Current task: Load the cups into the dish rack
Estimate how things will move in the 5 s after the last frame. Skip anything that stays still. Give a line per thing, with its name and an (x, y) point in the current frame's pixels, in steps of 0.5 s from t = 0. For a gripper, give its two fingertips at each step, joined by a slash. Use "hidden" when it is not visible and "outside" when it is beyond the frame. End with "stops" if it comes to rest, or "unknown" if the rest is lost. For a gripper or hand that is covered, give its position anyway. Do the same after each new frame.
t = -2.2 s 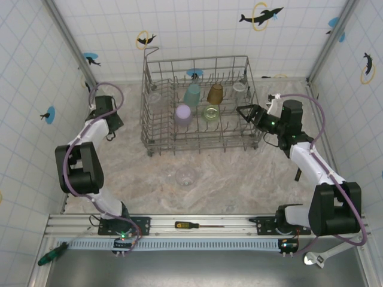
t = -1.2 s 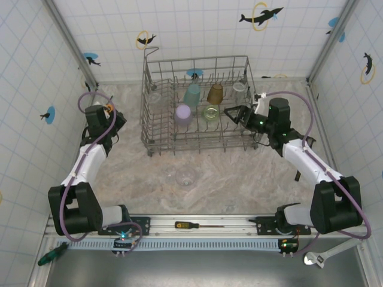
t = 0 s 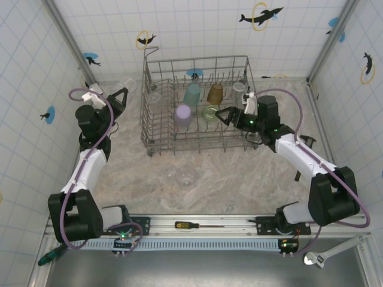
clear plastic cup: (126, 86) (151, 88) (169, 91) (184, 94) (189, 95) (191, 96) (191, 95) (189, 95) (186, 96) (180, 101) (170, 115)
robot's left gripper: (126, 90)/(126, 89) (148, 90)/(149, 90) (171, 92)/(171, 92) (183, 96)/(183, 96) (187, 97)/(187, 97) (187, 96)/(187, 96) (187, 96)/(187, 96) (186, 90)/(189, 84) (174, 86)/(184, 77) (128, 80)/(144, 68) (113, 100)/(127, 86)
robot's right gripper: (216, 113)/(228, 118) (208, 107)/(220, 110) (199, 97)/(208, 101) (197, 94)/(204, 100) (196, 89)/(201, 96) (197, 87)/(200, 93) (194, 88)/(196, 94) (195, 89)/(198, 94) (197, 96)/(204, 100) (180, 97)/(191, 95) (167, 115)/(178, 108)

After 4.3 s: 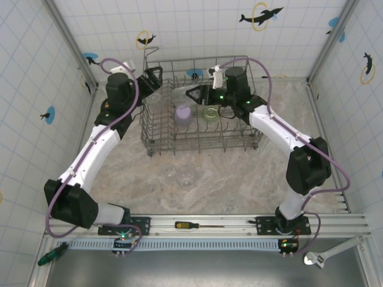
clear plastic cup: (184, 96) (174, 109) (164, 123) (161, 130) (158, 133) (156, 136) (154, 138) stops
robot's left gripper: (146, 79)/(161, 69) (115, 93)/(130, 79) (112, 109)/(126, 96) (108, 122)/(122, 108) (108, 123)/(122, 110) (108, 123)/(122, 110) (108, 123)/(122, 110) (106, 119)/(120, 106) (108, 115)/(122, 103) (118, 120)/(132, 108) (133, 136)/(149, 126)
robot's right gripper: (187, 93)/(197, 93) (171, 110)/(183, 105) (163, 123)/(173, 115) (158, 128)/(168, 120) (155, 133)/(164, 125) (155, 136)/(165, 126) (152, 134)/(165, 123) (156, 129)/(172, 117) (177, 127)/(194, 119) (185, 122)/(203, 116) (196, 124)/(214, 120)

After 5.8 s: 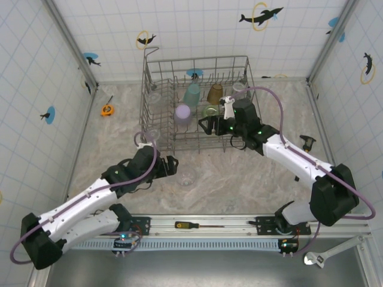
clear plastic cup: (186, 176) (186, 176) (185, 175) (182, 173) (185, 167) (197, 155) (208, 145) (212, 130) (198, 110) (192, 99) (191, 97)
robot's left gripper: (157, 166)/(176, 161) (163, 173)/(180, 170) (171, 172)/(179, 171) (177, 173)/(177, 173) (181, 166)/(181, 166) (188, 155)/(189, 155) (197, 147)/(198, 146) (203, 133)/(203, 133) (186, 111)/(187, 111) (182, 101)/(182, 101) (184, 102)/(185, 102)
robot's right gripper: (200, 121)/(217, 120) (202, 122)/(219, 121) (204, 125)/(221, 123) (207, 124)/(225, 124) (211, 123)/(228, 123) (214, 120)/(231, 121) (216, 119)/(232, 121) (222, 115)/(237, 118) (223, 115)/(239, 117) (217, 108)/(230, 112) (210, 99)/(219, 105)

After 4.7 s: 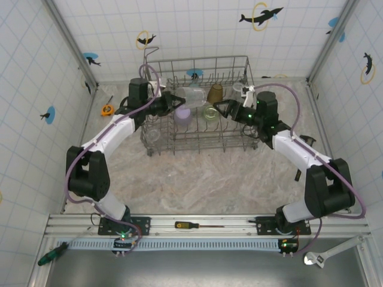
clear plastic cup: (191, 97) (191, 96) (190, 95) (189, 95) (187, 94) (187, 94) (192, 93) (194, 93) (186, 95) (174, 98) (165, 103)
robot's left gripper: (184, 101)/(185, 101) (185, 101)/(185, 100) (186, 99)/(186, 99) (187, 99)/(187, 99) (187, 99)/(187, 97) (187, 101)/(188, 95) (185, 105)/(188, 96) (172, 100)/(179, 91) (132, 92)/(143, 80) (113, 103)/(128, 91) (108, 121)/(124, 109)
robot's right gripper: (214, 104)/(225, 109) (205, 96)/(212, 101) (200, 92)/(206, 97) (195, 88)/(199, 92) (195, 88)/(196, 91) (195, 87)/(196, 90) (202, 87)/(204, 90) (204, 87)/(208, 91) (192, 92)/(200, 93) (175, 93)/(185, 91) (165, 100)/(176, 97)

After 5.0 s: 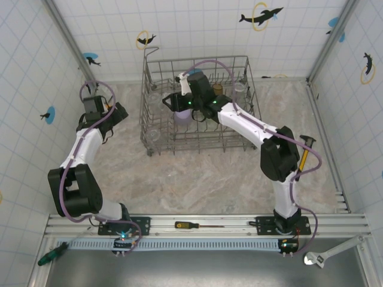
clear plastic cup: (165, 103) (159, 110) (156, 115) (154, 118) stops
robot's left gripper: (108, 121)/(124, 109) (109, 120)/(125, 109) (110, 121)/(126, 109) (111, 121)/(127, 109) (111, 121)/(127, 109) (111, 121)/(127, 109) (110, 121)/(126, 109) (109, 120)/(125, 109) (106, 129)/(122, 117) (104, 143)/(120, 132) (105, 156)/(121, 145)
robot's right gripper: (165, 100)/(176, 97) (159, 106)/(170, 102) (155, 108)/(166, 103) (154, 111)/(165, 106) (149, 113)/(165, 105) (151, 108)/(169, 100) (164, 94)/(184, 85) (200, 94)/(221, 84) (244, 97)/(268, 94) (268, 114)/(292, 118) (270, 120)/(293, 124)

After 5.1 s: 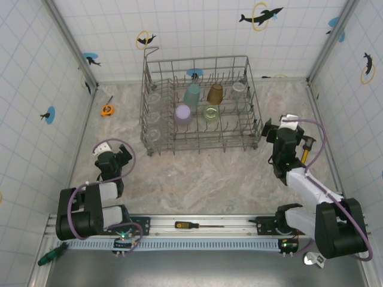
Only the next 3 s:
robot's left gripper: (105, 155)/(122, 145) (104, 152)/(123, 144) (112, 150)/(132, 145) stops
robot's right gripper: (271, 120)/(294, 125) (279, 132)/(302, 139) (281, 144)/(302, 152) (279, 141)/(300, 149) (272, 143)/(293, 148) (271, 144)/(293, 149) unknown

